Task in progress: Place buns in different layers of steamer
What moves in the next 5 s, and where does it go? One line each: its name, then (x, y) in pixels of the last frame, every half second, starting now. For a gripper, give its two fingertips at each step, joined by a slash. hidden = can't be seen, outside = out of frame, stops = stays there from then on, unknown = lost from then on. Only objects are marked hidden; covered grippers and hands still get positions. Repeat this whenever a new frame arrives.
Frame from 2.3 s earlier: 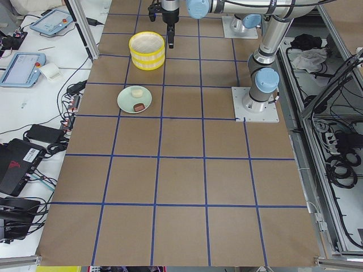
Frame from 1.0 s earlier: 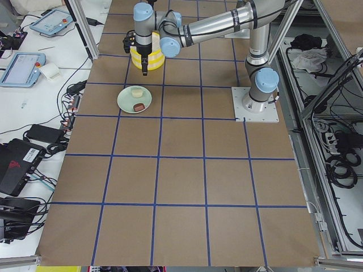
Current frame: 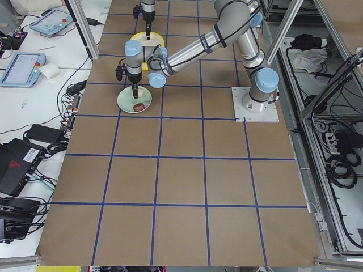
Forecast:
white bun: (137, 92) (137, 92) (137, 93) (140, 81) (143, 67) (147, 52) (147, 52) (146, 55) hidden hidden hidden
yellow steamer layer: (147, 47) (148, 46) (148, 39) (150, 28) (151, 15) (152, 3) (153, 1) (154, 1) (152, 3) (150, 7) (147, 17)
robot's left gripper: (136, 98)/(136, 88) (136, 100)/(136, 89) (137, 99)/(137, 94) (135, 91)/(135, 89) (139, 67)/(139, 66) (147, 52)/(147, 51) (148, 51)/(148, 49) (148, 51)/(148, 42) (148, 51)/(149, 39) (143, 60)/(146, 49) (137, 82)/(140, 71)
robot's right gripper: (148, 41)/(149, 34) (150, 39)/(150, 38) (150, 33)/(150, 32) (149, 20)/(149, 20) (150, 0)/outside outside outside outside outside outside (149, 14)/(149, 13)

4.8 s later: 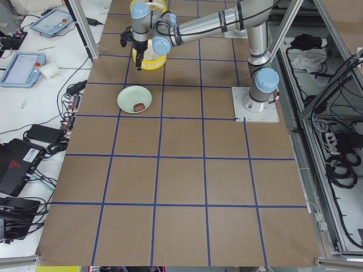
brown bun: (139, 107) (139, 107) (139, 107) (139, 107) (139, 107) (139, 107) (139, 106) (138, 104) (137, 102) (139, 97) (140, 91)
yellow steamer layer: (149, 9) (145, 30) (146, 39) (147, 44) stops
robot's left gripper: (139, 72)/(141, 61) (139, 94)/(142, 83) (139, 105)/(141, 95) (139, 110)/(139, 99) (139, 111)/(139, 102) (139, 111)/(139, 104) (140, 111)/(139, 104) (139, 109)/(139, 106) (138, 104)/(137, 103) (138, 101)/(138, 99) (140, 94)/(139, 93)
robot's right gripper: (151, 5)/(151, 4) (149, 25)/(149, 24) (152, 34)/(152, 34) (153, 37)/(153, 36) stops

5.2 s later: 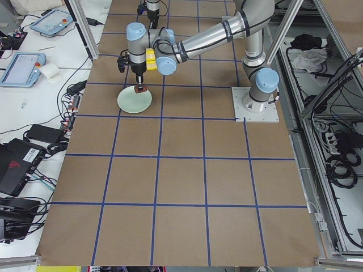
brown bun: (141, 89) (142, 84) (143, 78) (144, 73) (144, 73) (144, 74) (144, 74) (144, 74) (144, 74) (145, 63) (146, 52)
robot's left gripper: (141, 90)/(141, 89) (142, 76)/(142, 74) (143, 75)/(143, 73) (144, 75)/(144, 74) (144, 75)/(144, 74) (144, 75)/(144, 74) (144, 75)/(144, 74) (144, 75)/(144, 74) (144, 75)/(144, 74) (143, 70)/(143, 69) (144, 53)/(144, 51)
robot's right gripper: (154, 38)/(154, 37) (154, 37)/(154, 37) (153, 37)/(154, 36) (154, 38)/(154, 37) (154, 38)/(154, 37) (154, 38)/(155, 37) (155, 38)/(155, 38) (154, 39)/(155, 38) (153, 36)/(154, 34) (156, 14)/(157, 11) outside

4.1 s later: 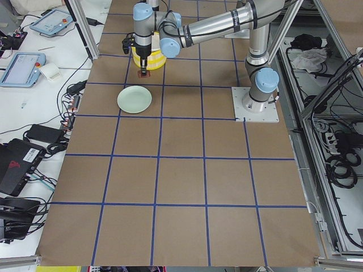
brown bun: (144, 74) (145, 62) (146, 50) (147, 39) (147, 42) (148, 44) (150, 46) stops
robot's left gripper: (144, 75)/(144, 74) (143, 69)/(143, 68) (145, 51)/(145, 49) (147, 40)/(147, 39) (147, 44)/(147, 42) (147, 50)/(148, 45) (149, 51)/(150, 41) (149, 52)/(150, 42) (153, 51)/(152, 41) (162, 53)/(159, 42) (165, 55)/(162, 44)
robot's right gripper: (152, 35)/(154, 32) (157, 11)/(158, 8) outside outside stops

